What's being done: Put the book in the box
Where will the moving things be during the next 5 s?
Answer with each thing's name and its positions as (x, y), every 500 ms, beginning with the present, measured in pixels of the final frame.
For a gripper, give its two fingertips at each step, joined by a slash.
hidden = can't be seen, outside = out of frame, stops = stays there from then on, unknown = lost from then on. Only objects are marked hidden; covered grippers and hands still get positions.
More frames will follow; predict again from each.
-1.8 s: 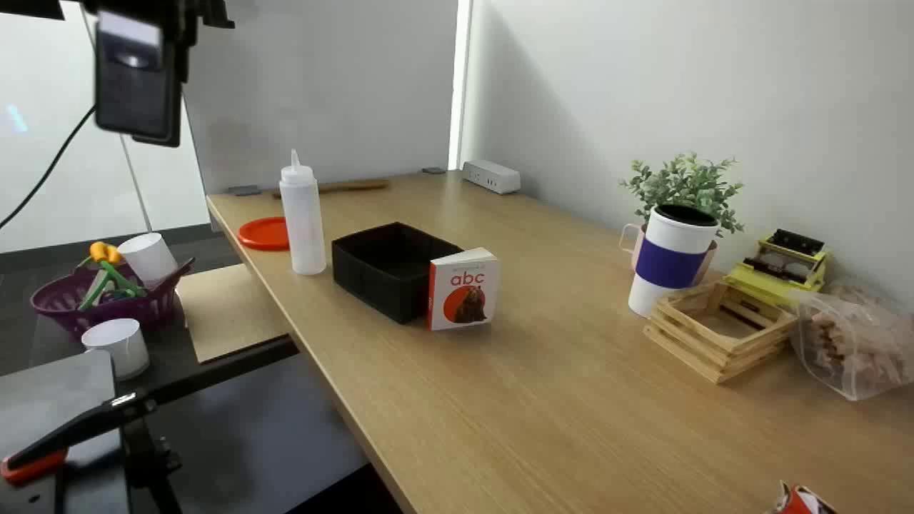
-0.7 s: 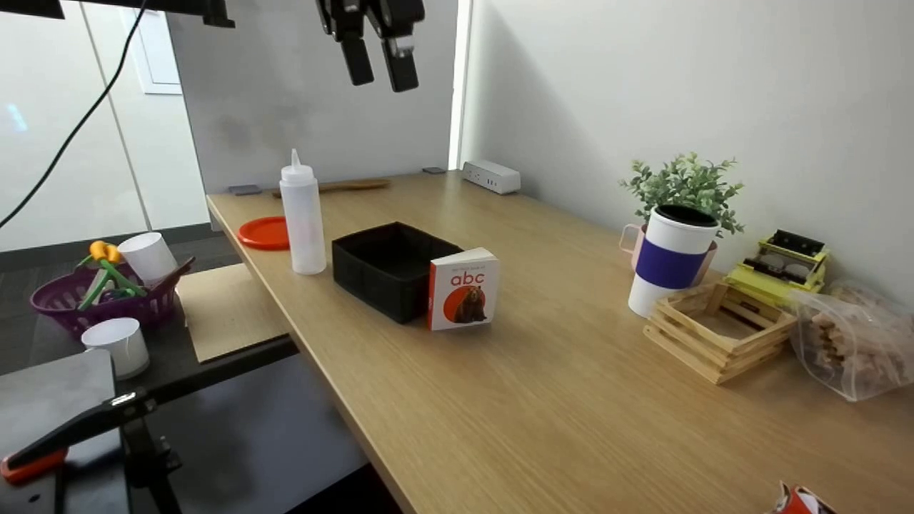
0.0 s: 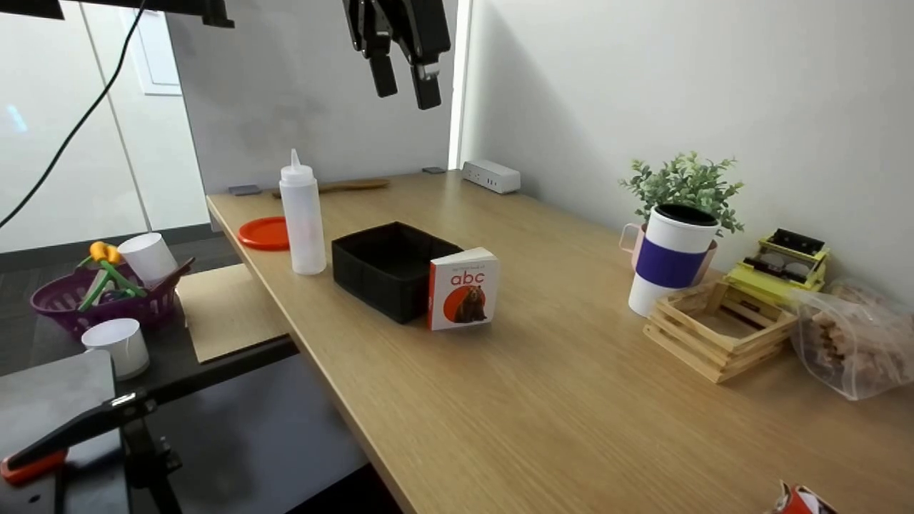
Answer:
gripper: (432, 103)/(391, 93) (500, 81)/(449, 69) (515, 123)/(463, 102) (518, 124)/(468, 101) (543, 176)/(499, 142) (548, 203)/(506, 167) (534, 217)/(495, 180) (502, 249)/(474, 211) (483, 266)/(461, 228) (472, 279)/(453, 240) (460, 291)/(447, 260)

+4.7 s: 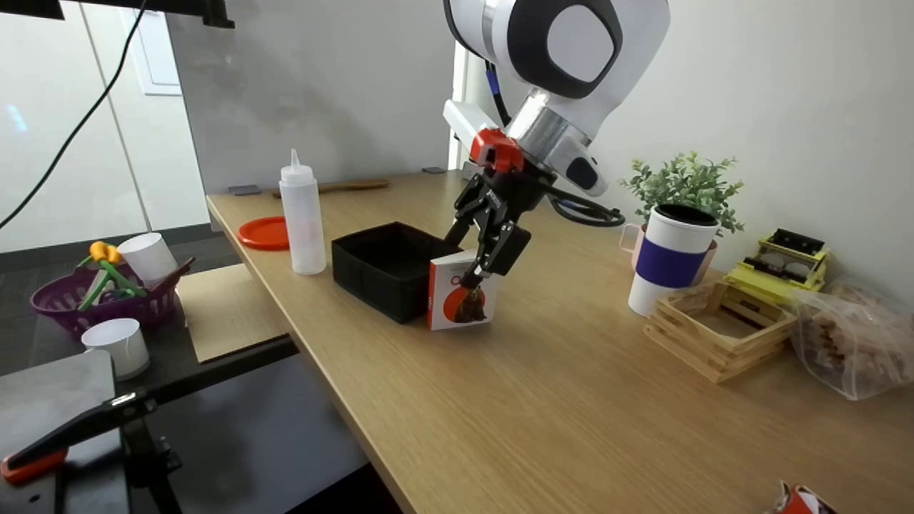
white and orange abc book: (463, 290) (460, 286) (457, 283) (450, 267) (430, 248) (436, 216) (438, 201) (417, 194) (377, 206) (380, 222) (405, 216)
gripper: (467, 287)/(450, 248) (455, 290)/(446, 270) (451, 283)/(448, 277) (443, 267)/(441, 261) (421, 243)/(420, 239) (427, 210)/(426, 208) (436, 195)/(430, 192) (419, 189)/(411, 185) (378, 204)/(369, 199) (379, 221)/(372, 216) (411, 211)/(403, 207)

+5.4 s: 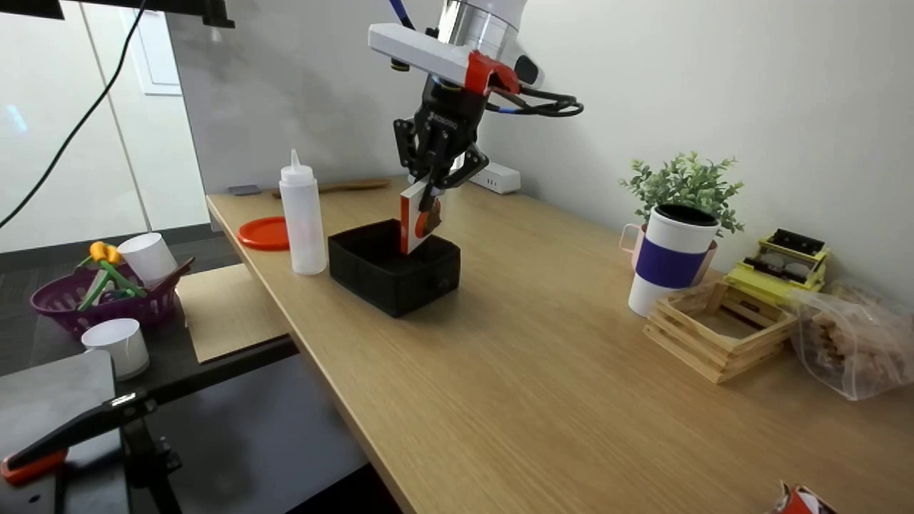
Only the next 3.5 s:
white and orange abc book: (421, 213) (422, 230) (424, 243) (425, 251) (428, 256) stops
gripper: (424, 210)/(416, 206) (425, 226)/(417, 221) (427, 239)/(419, 234) (430, 243)/(423, 239) (442, 247)/(422, 234) (459, 245)/(417, 216) (458, 229)/(416, 199) (441, 223)/(403, 193)

